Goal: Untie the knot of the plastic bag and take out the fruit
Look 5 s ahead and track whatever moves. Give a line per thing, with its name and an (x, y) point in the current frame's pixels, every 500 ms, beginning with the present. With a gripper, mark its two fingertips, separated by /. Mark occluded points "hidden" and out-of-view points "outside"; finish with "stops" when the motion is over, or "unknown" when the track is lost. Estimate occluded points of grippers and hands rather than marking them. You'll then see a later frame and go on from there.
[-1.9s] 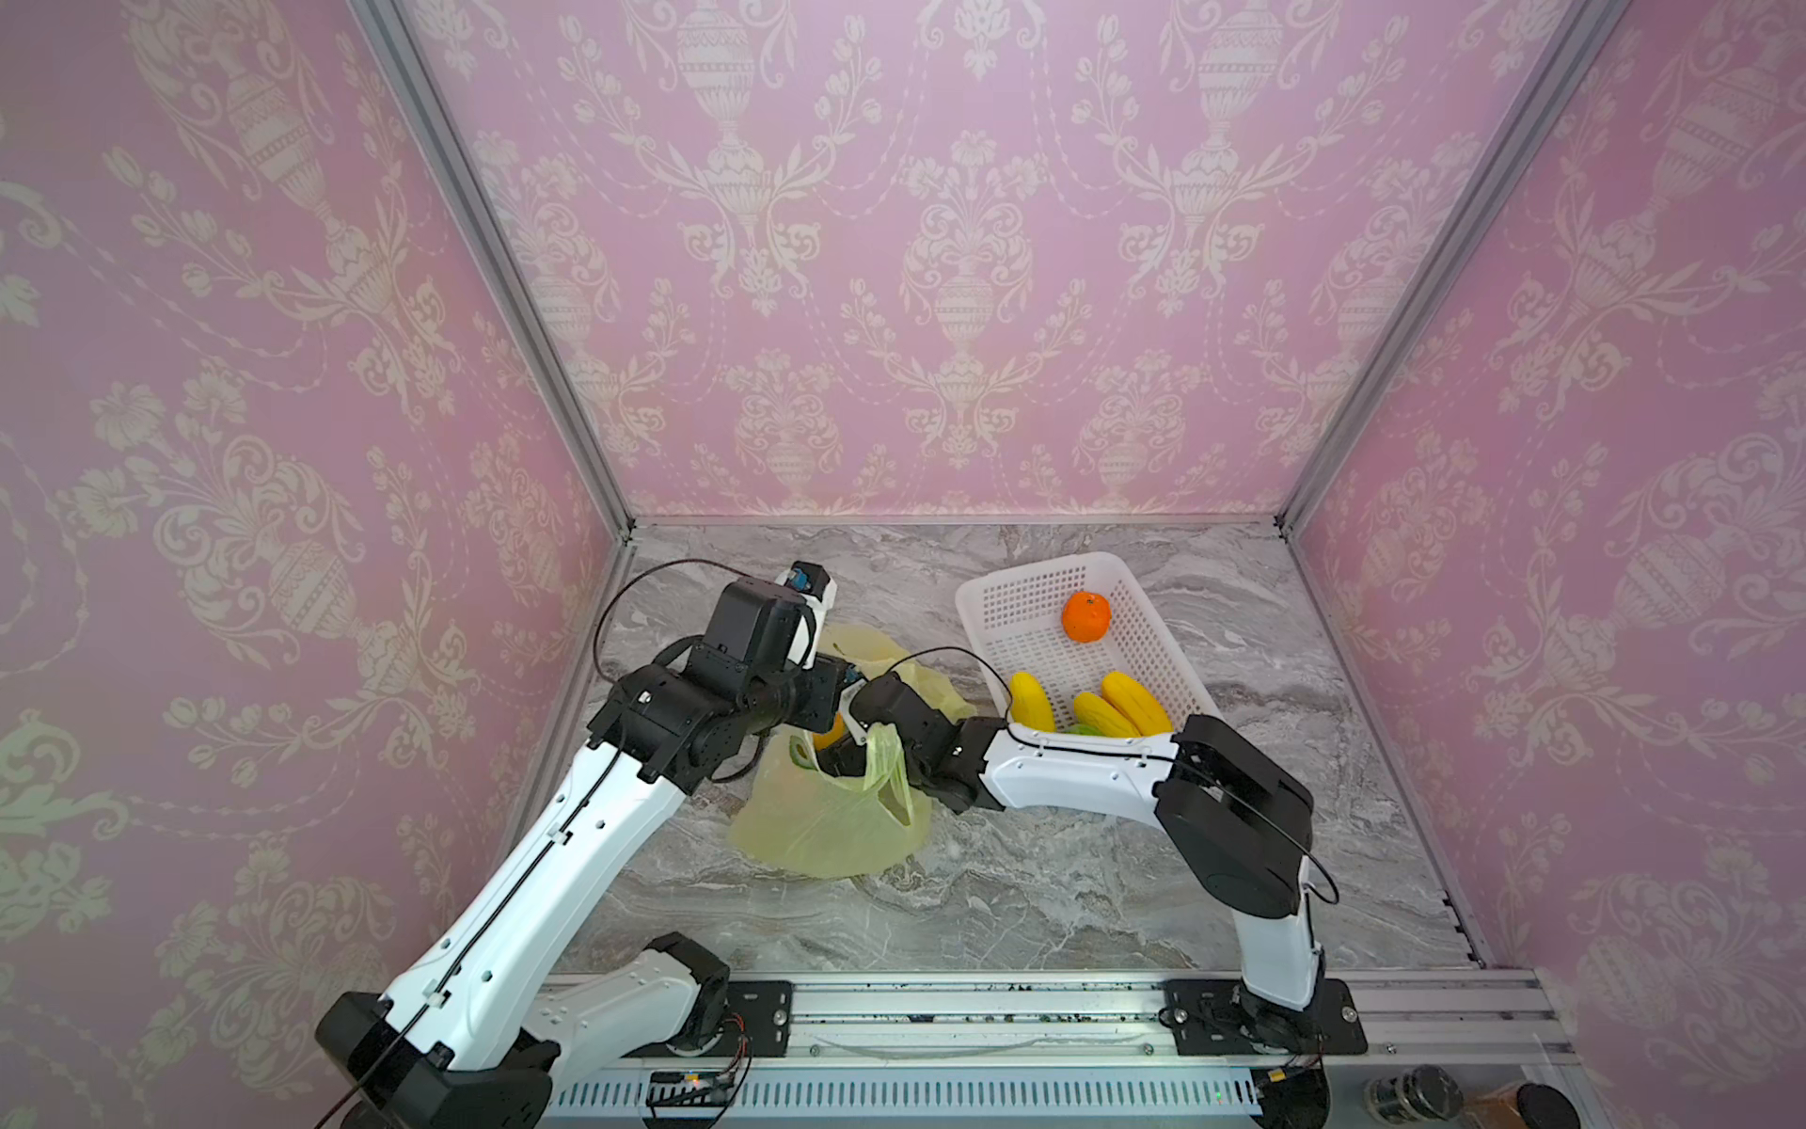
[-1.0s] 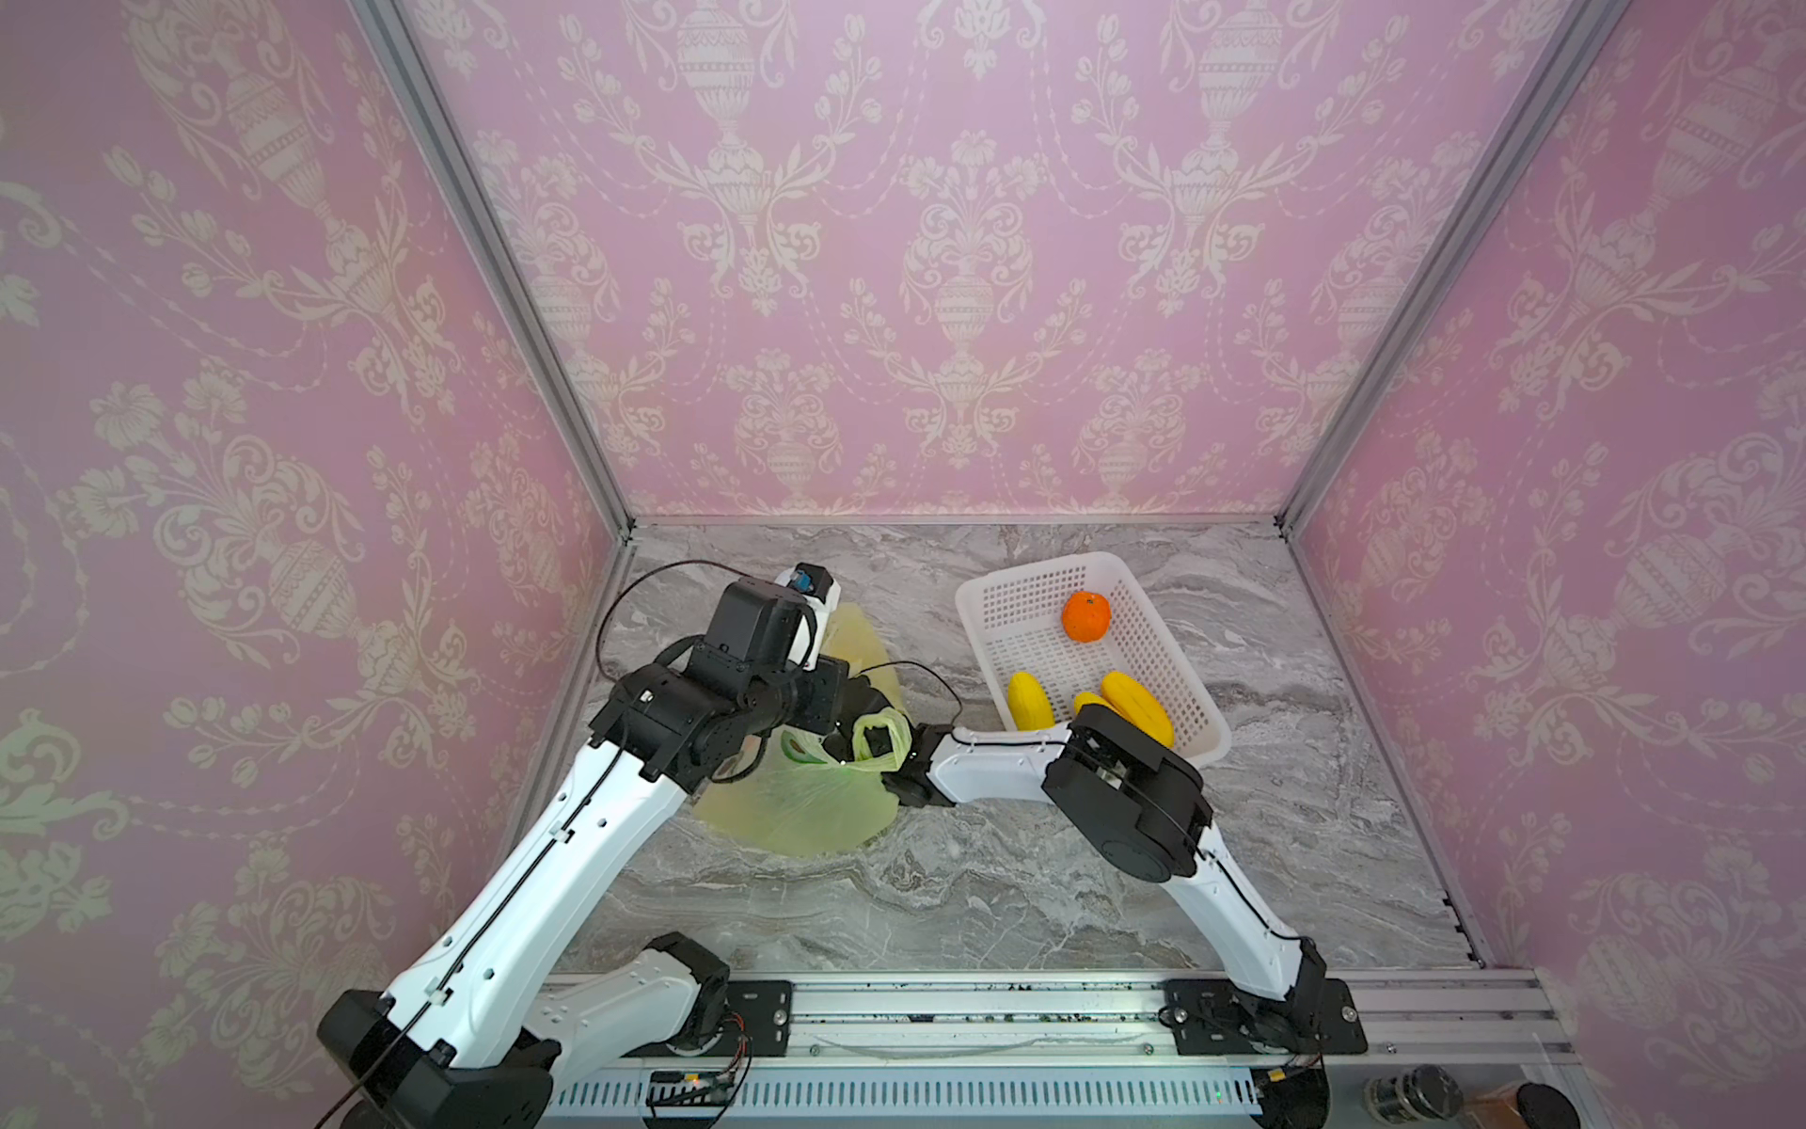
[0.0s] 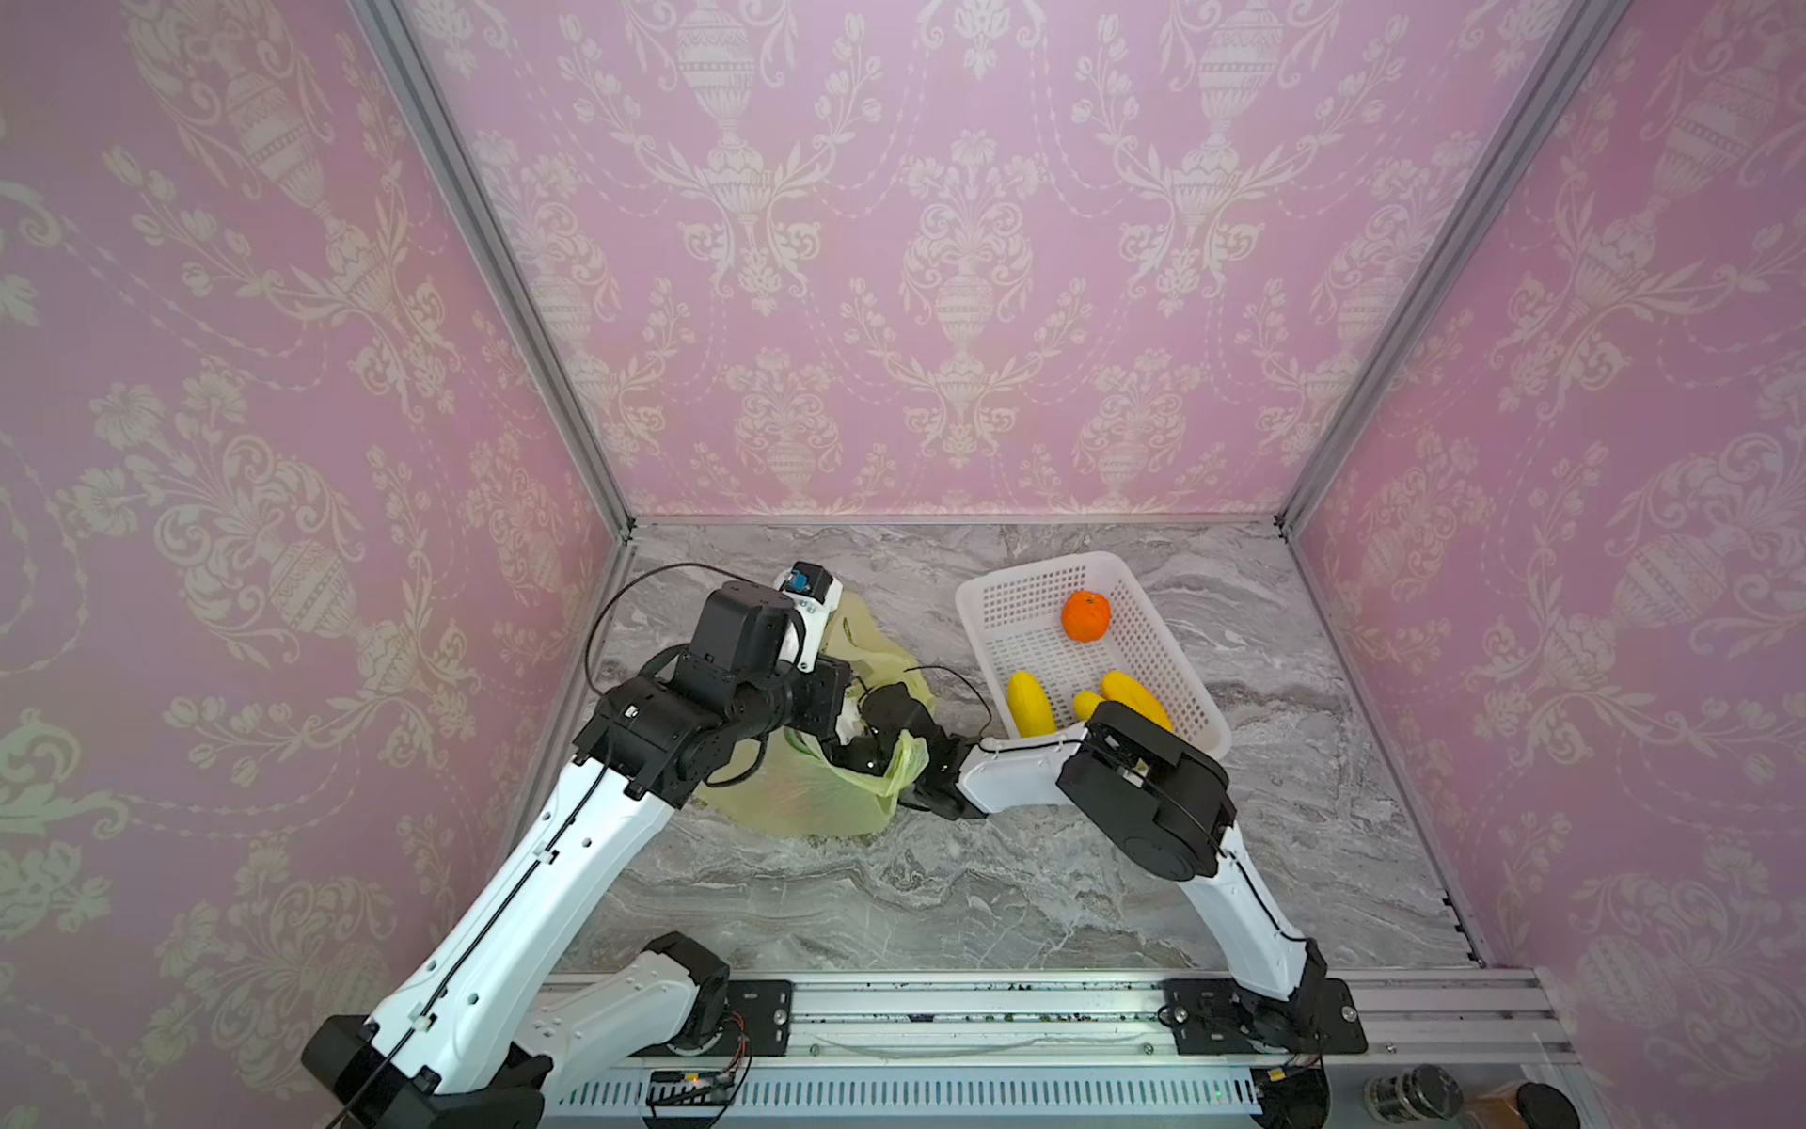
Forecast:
pink-red fruit: hidden (852, 759) (971, 728) hidden hidden hidden (1075, 652) stops
robot's right gripper: (773, 766)/(789, 758) (832, 751)/(848, 736) (957, 713)/(981, 697) (1066, 681)/(1095, 680) (1045, 662)/(1083, 662) (1027, 677)/(1076, 667) (897, 771)/(917, 749) (819, 821)/(841, 792) (821, 791)/(855, 759) (800, 763)/(855, 721) (822, 732)/(853, 712)

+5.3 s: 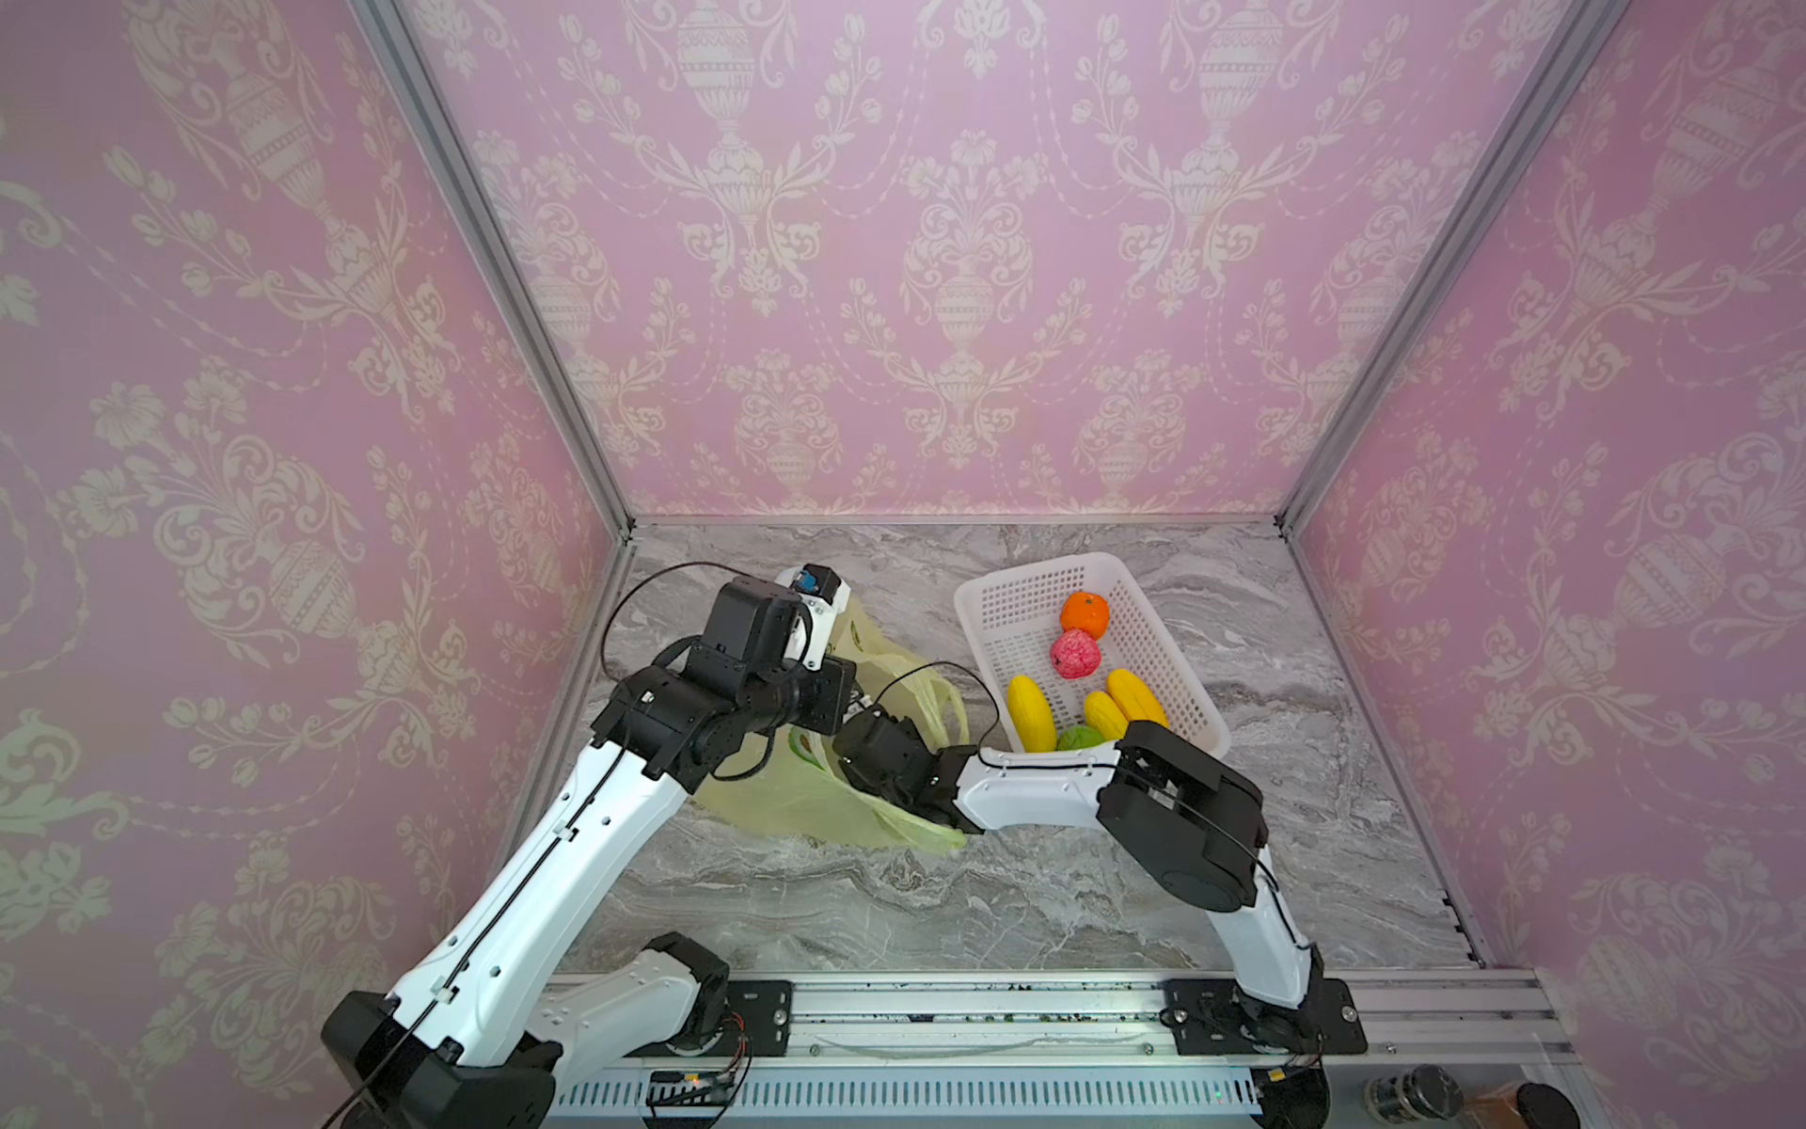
yellow lemon: hidden (855, 739) (866, 754) (858, 771) hidden hidden (931, 762) (1044, 688) hidden hidden (1038, 669)
robot's right gripper: (851, 742)/(872, 728) (867, 753)/(883, 740) (834, 808)/(858, 784) (786, 802)/(839, 760) (825, 775)/(883, 740) (843, 774)/(881, 751) (874, 768)/(914, 739) (1025, 666)/(1070, 660) (1014, 657)/(1053, 656) (1002, 663)/(1050, 662) (986, 700)/(1018, 685)

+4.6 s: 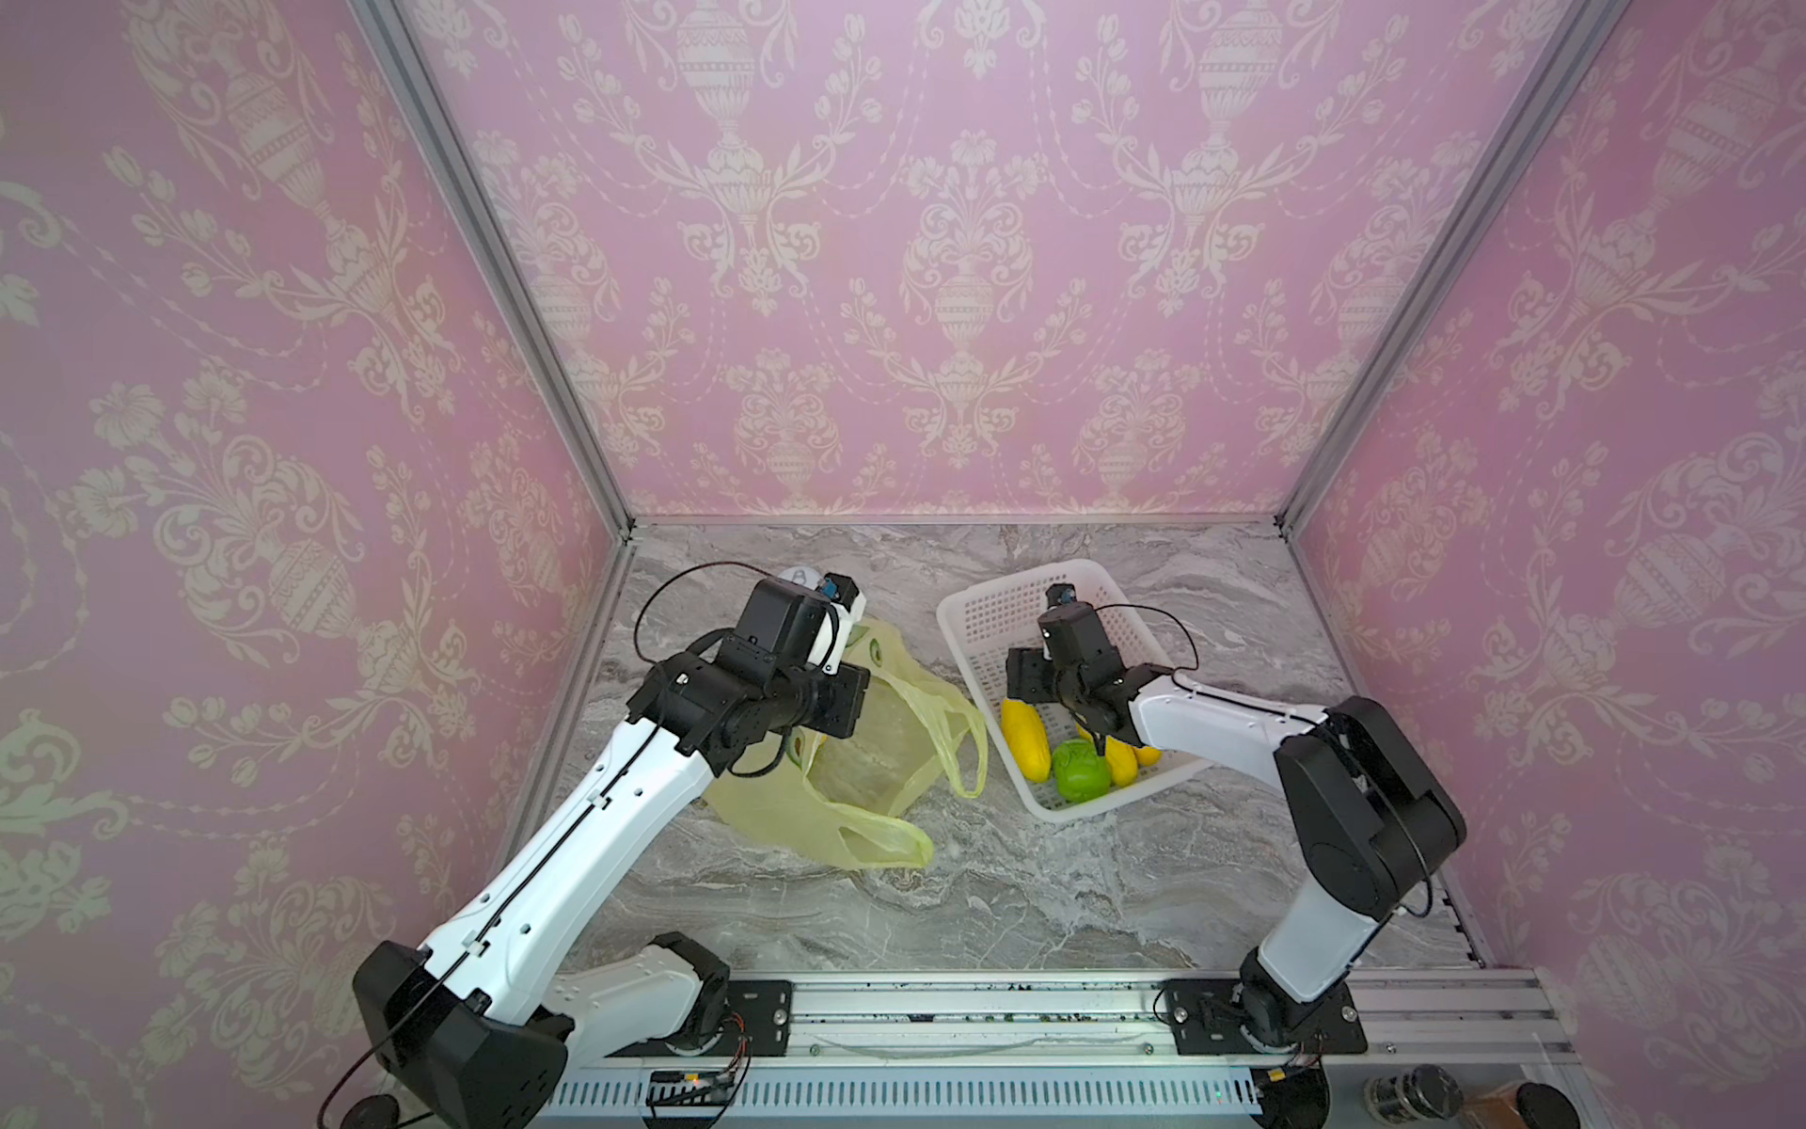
yellow-green plastic bag: (841, 754) (841, 754) (852, 756) (863, 759) (863, 762) (858, 758) (851, 753) (823, 744) (798, 737) stops
round yellow-orange fruit: hidden hidden hidden hidden hidden hidden hidden (923, 720) (1043, 684) (1079, 673) (1066, 680)
robot's left gripper: (856, 689)/(857, 689) (856, 689)/(857, 690) (859, 688)/(861, 688) (889, 697)/(891, 698) (903, 710)/(905, 710) (902, 709)/(904, 710) (871, 692)/(873, 693) (826, 680)/(827, 680) (794, 676)/(796, 676) stops
robot's right gripper: (1008, 663)/(1059, 662) (959, 727)/(984, 707) (852, 798)/(870, 776) (814, 790)/(862, 746) (787, 774)/(838, 731) (816, 763)/(838, 745) (846, 762)/(868, 743) (907, 752)/(930, 731) (1046, 683)/(1074, 678) (1060, 688)/(1087, 690) (1050, 691)/(1083, 695)

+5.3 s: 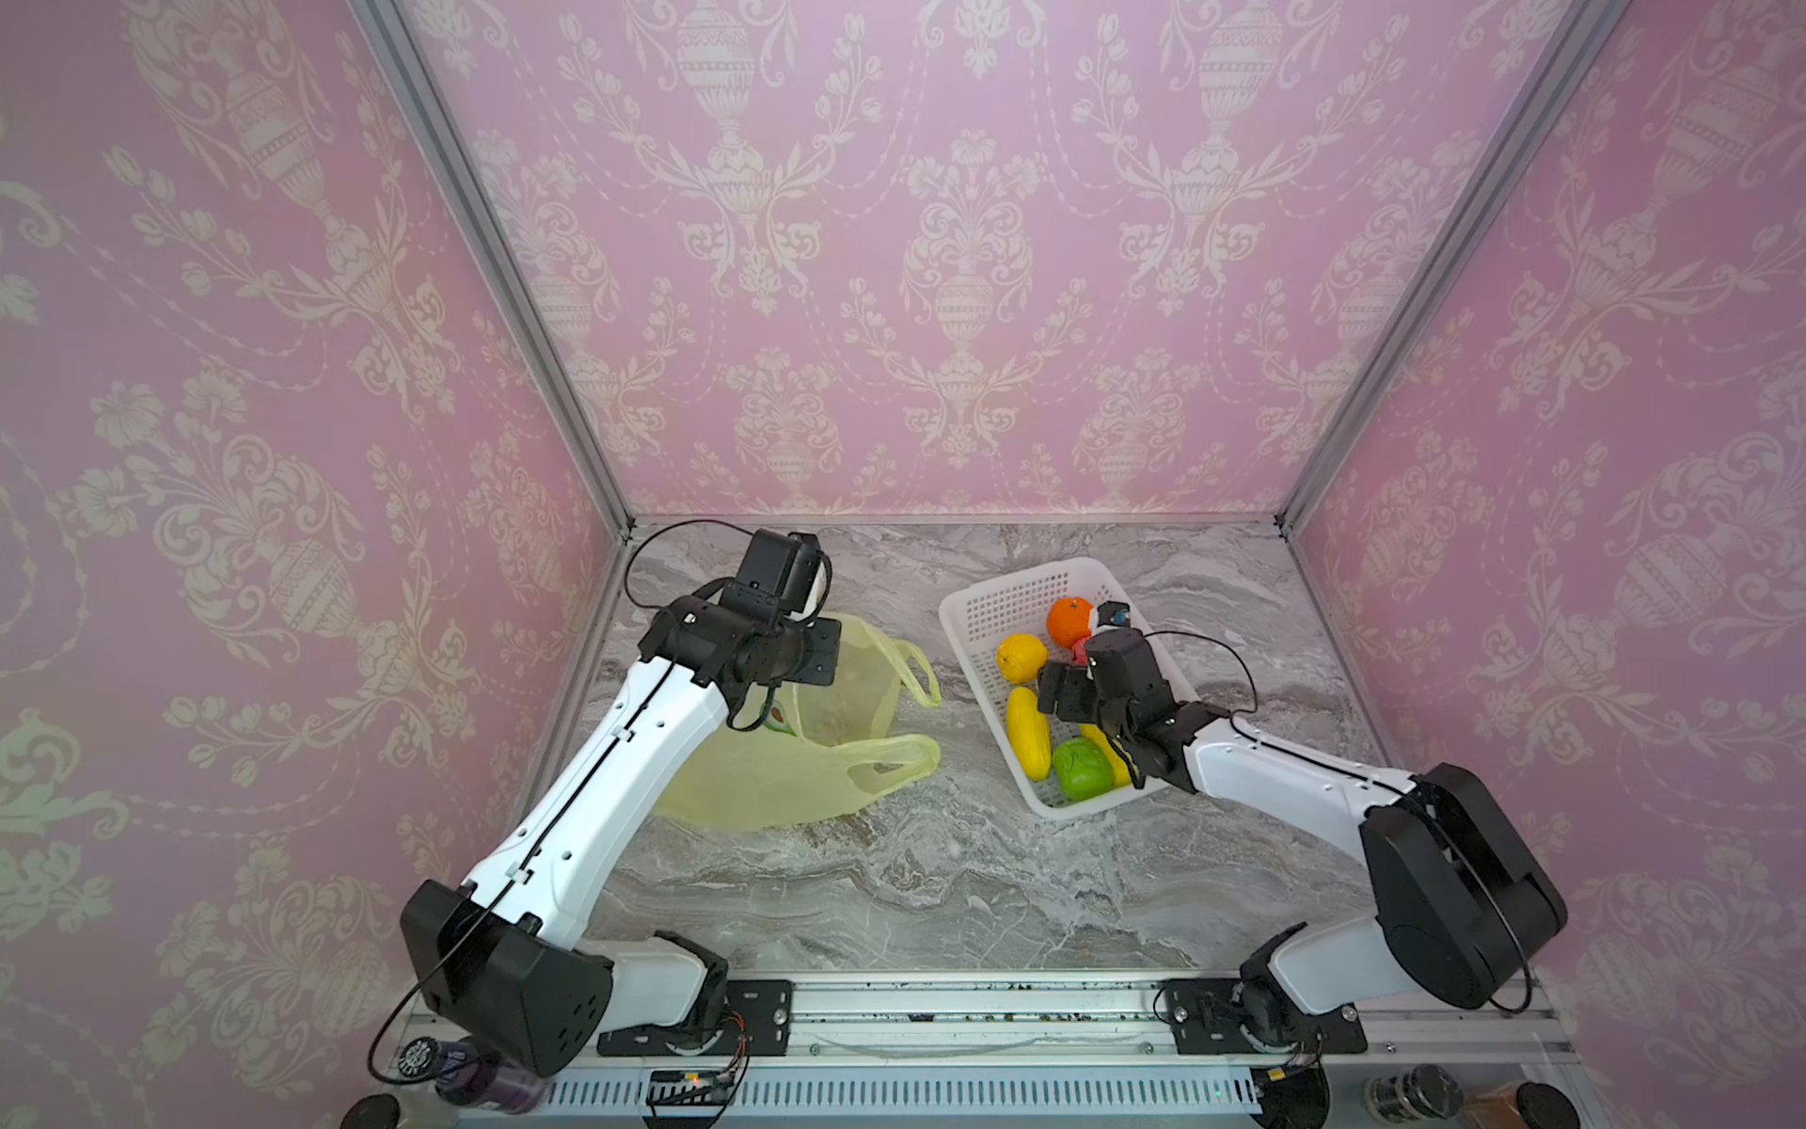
yellow-green plastic bag: (799, 734) (841, 711) (846, 714) (800, 713) (755, 708) (769, 702) (765, 703) (794, 716) stops
robot's left gripper: (811, 649)/(812, 650) (852, 615)/(856, 614) (768, 640)/(845, 622) (628, 709)/(704, 668) (627, 703)/(698, 668) (730, 649)/(807, 655) (762, 648)/(835, 667) (596, 700)/(677, 662) (607, 723)/(676, 688) (657, 698)/(726, 677) (670, 683)/(739, 668)
robot's right gripper: (1041, 672)/(1100, 678) (1088, 671)/(1157, 680) (1132, 688)/(1205, 701) (1166, 662)/(1243, 685) (1239, 685)/(1317, 717) (1240, 671)/(1316, 704) (1231, 667)/(1307, 698) (1224, 660)/(1299, 689) (1220, 660)/(1295, 688) (1199, 648)/(1272, 671) (1186, 645)/(1259, 663)

